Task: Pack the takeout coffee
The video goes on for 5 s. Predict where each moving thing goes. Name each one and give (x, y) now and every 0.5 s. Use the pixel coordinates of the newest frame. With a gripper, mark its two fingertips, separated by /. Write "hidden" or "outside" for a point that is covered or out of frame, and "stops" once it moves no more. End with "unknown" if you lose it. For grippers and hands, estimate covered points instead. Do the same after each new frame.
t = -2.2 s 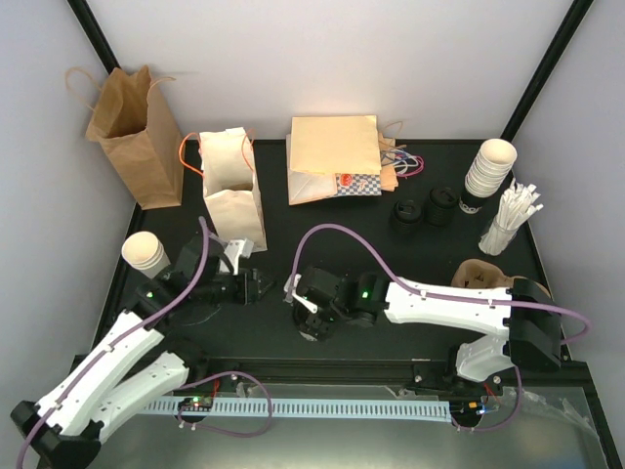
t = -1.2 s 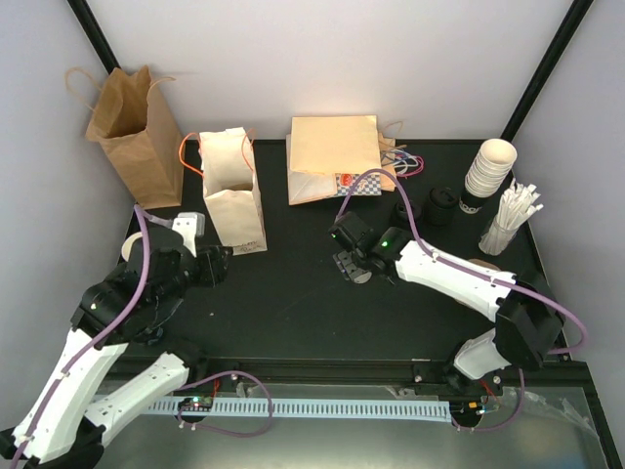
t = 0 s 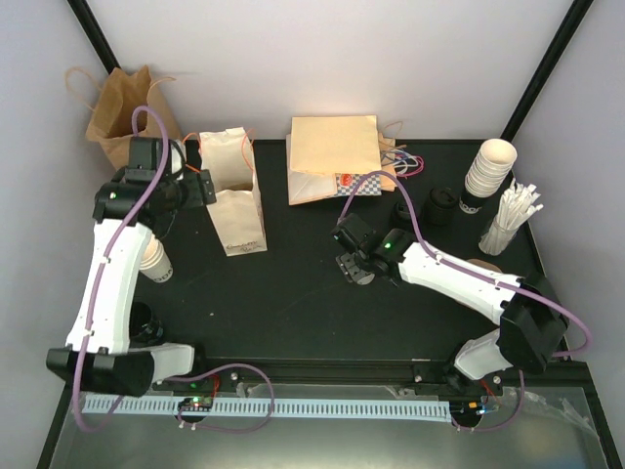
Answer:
white paper bag with orange handles: (233, 192) (233, 192) (236, 202) (254, 218) (276, 256) (285, 279) (279, 278) (278, 290) (276, 298) stops
white coffee cup with black lid: (362, 270) (363, 271) (367, 273) (373, 274) (381, 275) (387, 278) (385, 280) (381, 277) (375, 267) (359, 260) (337, 261)
brown cardboard cup carrier: hidden hidden (236, 221) (263, 230) (283, 266) (291, 281) (281, 269) (284, 279) (287, 287) stops
robot's left gripper: (172, 195)/(211, 187) (190, 184)/(210, 180) (202, 188)/(202, 188) (217, 214)/(217, 214) (240, 245)/(240, 245) (249, 255)/(249, 255) (255, 257)/(255, 257) (253, 267)/(253, 267) (259, 282)/(259, 282) (254, 272)/(254, 272) (260, 270)/(260, 270)
robot's right gripper: (347, 263)/(370, 248) (348, 263)/(371, 249) (352, 266)/(375, 251) (358, 264)/(382, 251) (371, 265)/(396, 254) (375, 267)/(401, 257) (373, 271)/(398, 261) (369, 271)/(394, 260) (368, 265)/(394, 253) (370, 257)/(395, 237) (365, 273)/(378, 239)

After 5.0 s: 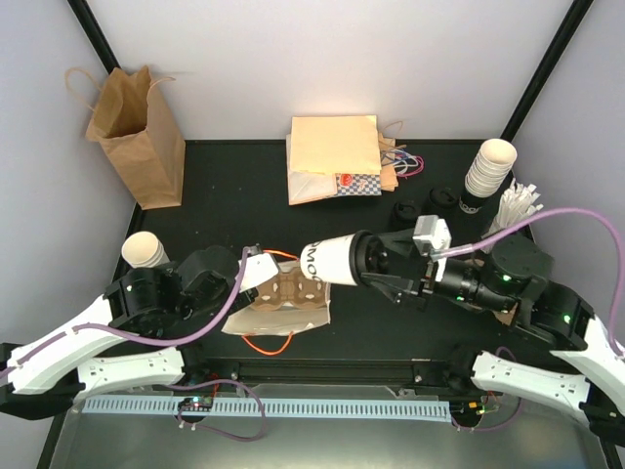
white paper bag with orange handles: (279, 298) (280, 298) (281, 298) (283, 299) (284, 299) (291, 301) (296, 304) (294, 306) (293, 305) (297, 307) (293, 312)
white coffee cup with black lid: (338, 260) (320, 280) (303, 297) (296, 296) hidden hidden hidden hidden hidden hidden hidden
robot's left gripper: (260, 270)/(260, 270) (262, 267)/(262, 267) (262, 266)/(262, 266) (264, 266)/(264, 266) (266, 266)/(266, 266) (270, 267)/(270, 267) (269, 261)/(275, 272) (238, 241)/(258, 261) (256, 260)/(271, 286) (281, 282)/(281, 282) (274, 272)/(274, 272)
robot's right gripper: (362, 275)/(374, 240) (322, 312)/(329, 273) (309, 313)/(319, 277) (296, 313)/(306, 277) (295, 313)/(305, 278) (299, 316)/(307, 283) (305, 320)/(311, 288) (306, 320)/(312, 288) stops

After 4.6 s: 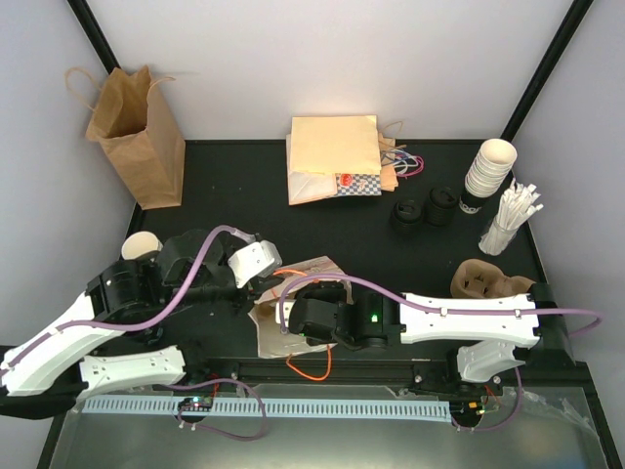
white paper bag with orange handles: (298, 308) (292, 313) (293, 312) (296, 312) (297, 312) (297, 313) (296, 317) (295, 317) (293, 317) (287, 316) (287, 316)
robot's left gripper: (282, 278)/(282, 278) (274, 270)/(274, 270) (273, 271)/(273, 271) (267, 262)/(277, 281) (226, 225)/(254, 237) (232, 226)/(256, 226) (242, 230)/(264, 229) (253, 236)/(271, 234) (277, 235)/(293, 235) (288, 239)/(302, 239) (293, 242)/(307, 242)
robot's right gripper: (311, 321)/(311, 289) (310, 321)/(309, 291) (309, 319)/(307, 291) (309, 320)/(307, 291) (309, 319)/(308, 291) (310, 321)/(309, 294) (307, 327)/(306, 301) (306, 327)/(305, 302) (305, 326)/(303, 301) (297, 324)/(295, 297) (302, 328)/(301, 302)

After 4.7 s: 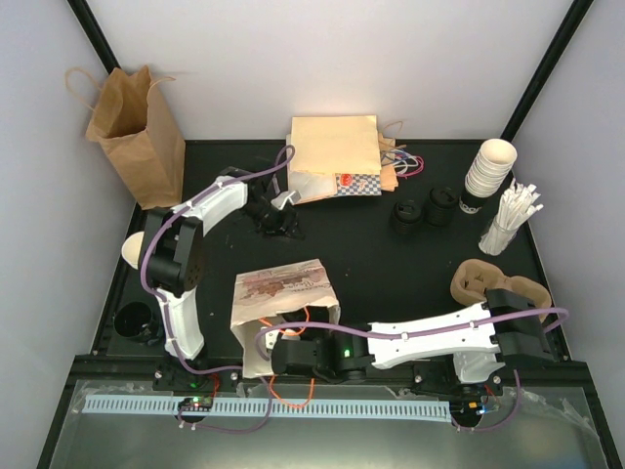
robot's left gripper: (290, 240)/(304, 239) (295, 244)/(308, 244) (298, 247)/(311, 247) (301, 251)/(313, 251) (302, 253)/(314, 253) (304, 255)/(315, 255) (308, 257)/(318, 257) stops
robot's right gripper: (297, 324)/(297, 298) (302, 331)/(301, 304) (303, 332)/(302, 305) (303, 330)/(303, 304) (292, 326)/(292, 301) (293, 327)/(293, 302) (295, 330)/(295, 304) (300, 331)/(300, 305) (305, 329)/(305, 304) (309, 327)/(308, 302) (311, 327)/(310, 302)

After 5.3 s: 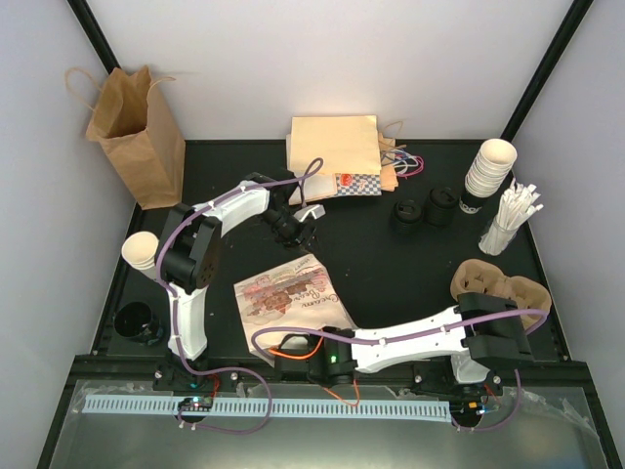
white paper bag with orange handles: (294, 317) (295, 316) (295, 316) (295, 316) (294, 319) (293, 321) (293, 324) (289, 325) (286, 325) stops
robot's right gripper: (313, 327)/(312, 302) (315, 325)/(315, 300) (316, 325)/(316, 300) (316, 325)/(317, 300) (311, 326)/(312, 300) (310, 326)/(313, 300) (305, 323)/(310, 296) (302, 327)/(305, 301) (298, 330)/(301, 303) (293, 328)/(295, 303) (293, 322)/(296, 297)

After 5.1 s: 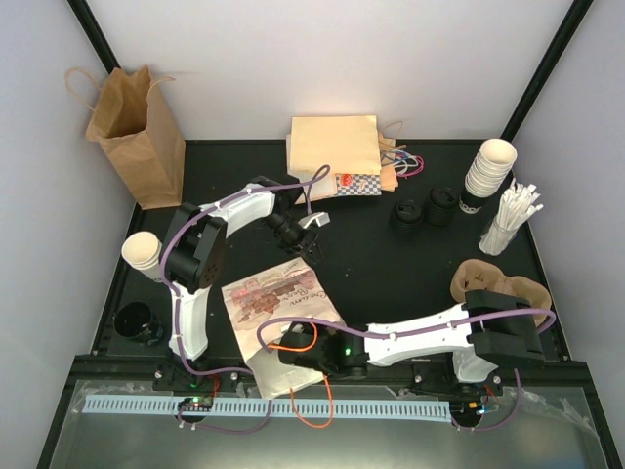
white paper bag with orange handles: (283, 325) (282, 321) (282, 317) (282, 314) (281, 310) (279, 305) (286, 307) (296, 315) (295, 316) (294, 296) (296, 289)
brown cardboard cup carrier: hidden hidden hidden hidden hidden hidden hidden hidden (295, 324) (295, 310) (296, 306)
robot's left gripper: (317, 263)/(323, 263) (318, 263)/(323, 264) (318, 263)/(323, 264) (318, 263)/(323, 263) (318, 262)/(323, 262) (320, 259)/(324, 260) (322, 243)/(336, 245) (310, 195)/(330, 196) (278, 179)/(300, 181) (246, 176)/(271, 180) (221, 185)/(250, 193)
robot's right gripper: (294, 321)/(297, 295) (295, 319)/(299, 294) (301, 318)/(305, 293) (302, 318)/(306, 294) (302, 316)/(306, 293) (302, 308)/(305, 285) (308, 308)/(312, 282) (317, 322)/(322, 293) (318, 330)/(326, 301) (315, 315)/(322, 288) (313, 307)/(320, 280)

